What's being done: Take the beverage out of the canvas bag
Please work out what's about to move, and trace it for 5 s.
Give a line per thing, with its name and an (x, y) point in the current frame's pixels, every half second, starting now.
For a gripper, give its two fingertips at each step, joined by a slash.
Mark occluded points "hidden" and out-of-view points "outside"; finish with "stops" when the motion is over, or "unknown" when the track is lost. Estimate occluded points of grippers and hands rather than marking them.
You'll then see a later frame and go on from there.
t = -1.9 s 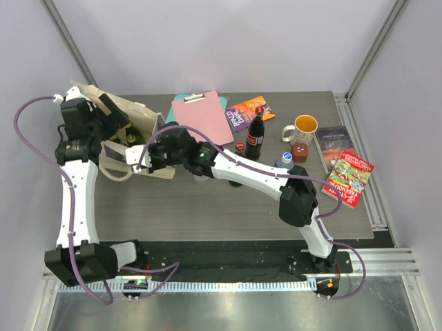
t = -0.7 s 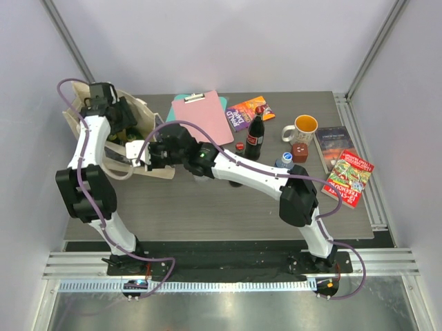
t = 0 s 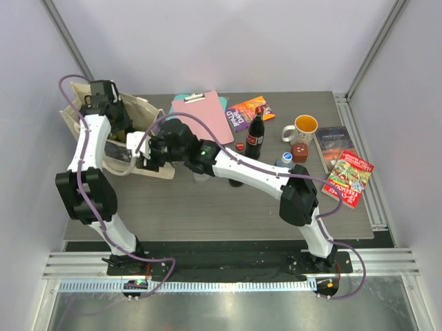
green bottle with yellow label: (130, 135) (125, 122) (125, 115) (130, 114) (135, 115) (139, 116) (147, 122) (157, 134) (167, 150) (172, 168) (191, 184)
robot's left gripper: (126, 126)/(130, 125) (115, 107)/(119, 105) (110, 97)/(114, 95) (113, 96)/(117, 93) (116, 96)/(120, 93) (118, 92)/(122, 90) (125, 93)/(130, 91) (135, 100)/(138, 98) (149, 119)/(155, 113) (146, 129)/(155, 121) (131, 140)/(146, 131)
robot's right gripper: (137, 164)/(137, 148) (133, 141)/(140, 120) (128, 117)/(139, 96) (119, 125)/(131, 104) (118, 122)/(131, 101) (119, 125)/(131, 104) (130, 128)/(139, 109) (139, 135)/(148, 118) (153, 160)/(161, 144) (158, 176)/(165, 161) (177, 192)/(182, 175)

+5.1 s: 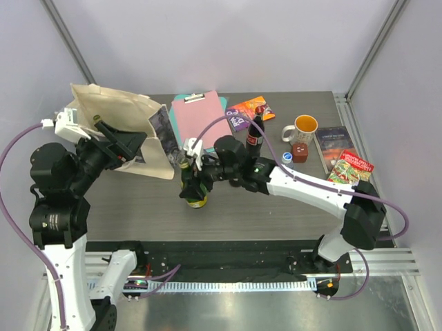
green bottle with yellow label: (193, 186) (197, 192) (202, 198) stops
robot's left gripper: (129, 140)/(145, 131) (122, 146)/(140, 137) (119, 153)/(137, 142) (119, 155)/(136, 143) (119, 155)/(136, 143) (117, 155)/(136, 142) (107, 148)/(129, 132) (94, 150)/(118, 132) (93, 152)/(117, 135) (103, 135)/(125, 117) (104, 134)/(124, 116)
robot's right gripper: (180, 194)/(185, 177) (198, 211)/(200, 192) (191, 206)/(194, 187) (191, 206)/(194, 188) (190, 205)/(194, 182) (190, 197)/(197, 170) (173, 182)/(173, 150) (151, 165)/(149, 137) (143, 157)/(141, 130) (145, 156)/(144, 154) (145, 178)/(145, 178)

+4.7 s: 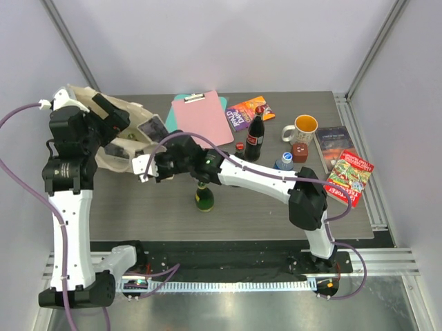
robot's left gripper: (104, 130)/(126, 113) (102, 134)/(123, 116) (94, 134)/(115, 116) (96, 133)/(117, 115) (102, 130)/(122, 112) (104, 136)/(123, 118) (109, 137)/(127, 120) (108, 142)/(124, 127) (108, 141)/(122, 127) (106, 138)/(120, 124) (104, 138)/(119, 123)
robot's right gripper: (145, 169)/(145, 168) (145, 173)/(144, 164) (139, 153)/(139, 131) (140, 149)/(140, 148) (136, 165)/(136, 165) (135, 167)/(135, 166) (135, 174)/(135, 174) stops

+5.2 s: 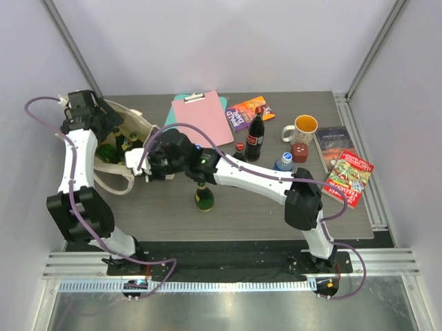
green Perrier bottle with red emblem: (124, 144) (126, 142) (128, 141) (129, 140) (129, 139) (125, 132) (122, 124) (122, 122) (125, 121) (127, 119) (129, 121)
robot's left gripper: (106, 137)/(120, 122) (110, 137)/(122, 126) (116, 134)/(127, 125) (120, 132)/(127, 126) (121, 130)/(127, 126) (114, 118)/(119, 114) (107, 109)/(113, 105) (105, 105)/(112, 100) (106, 104)/(113, 99) (108, 104)/(114, 99) (111, 106)/(117, 101)
robot's right gripper: (135, 175)/(135, 175) (135, 174)/(135, 174) (135, 172)/(135, 172) (135, 171)/(135, 171) (136, 172)/(136, 166) (135, 163)/(138, 141) (132, 127)/(142, 106) (128, 131)/(137, 111) (124, 132)/(134, 113) (120, 132)/(131, 111) (121, 136)/(132, 115)

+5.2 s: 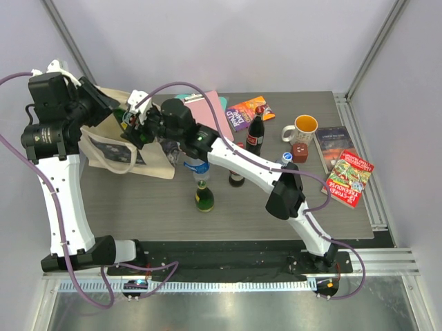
green Perrier bottle with red emblem: (130, 121) (131, 122) (131, 120) (134, 113) (137, 103) (145, 98) (188, 117) (237, 173) (242, 202) (240, 212) (236, 214)
robot's left gripper: (112, 107)/(118, 102) (114, 107)/(120, 102) (114, 104)/(119, 98) (110, 96)/(121, 82) (96, 97)/(113, 80) (84, 106)/(104, 88) (91, 120)/(111, 102) (101, 124)/(120, 108) (109, 135)/(128, 119) (122, 144)/(141, 130) (165, 168)/(181, 161)
robot's right gripper: (121, 136)/(131, 116) (123, 137)/(132, 118) (122, 133)/(131, 114) (125, 129)/(134, 112) (122, 114)/(133, 98) (128, 112)/(138, 96) (173, 136)/(180, 113) (222, 185)/(229, 164) (232, 215)/(238, 196) (226, 220)/(229, 200) (224, 225)/(226, 206)

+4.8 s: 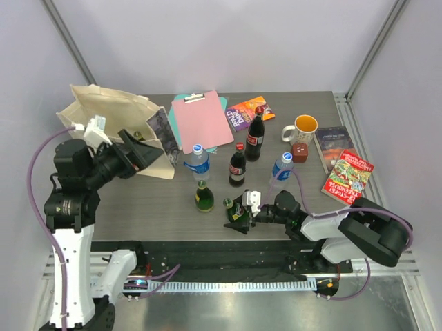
green Perrier bottle with red emblem: (237, 214) (235, 215) (235, 214) (236, 212) (236, 208) (237, 205) (236, 203) (235, 201) (232, 201) stops
robot's left gripper: (147, 158)/(162, 149) (195, 180)/(213, 177) (210, 199)/(227, 198) (218, 202)/(235, 203) (227, 203)/(233, 204) (229, 194)/(236, 196) (230, 192)/(236, 194) (231, 188)/(238, 191) (230, 188)/(236, 191) (229, 186)/(242, 193) (212, 158)/(236, 167)
robot's right gripper: (224, 223)/(226, 204) (224, 228)/(226, 209) (225, 225)/(227, 206) (225, 224)/(228, 206) (225, 223)/(228, 205) (225, 215)/(229, 197) (224, 213)/(229, 191) (226, 208)/(233, 183) (234, 216)/(239, 189) (238, 216)/(243, 190) (238, 208)/(243, 180)

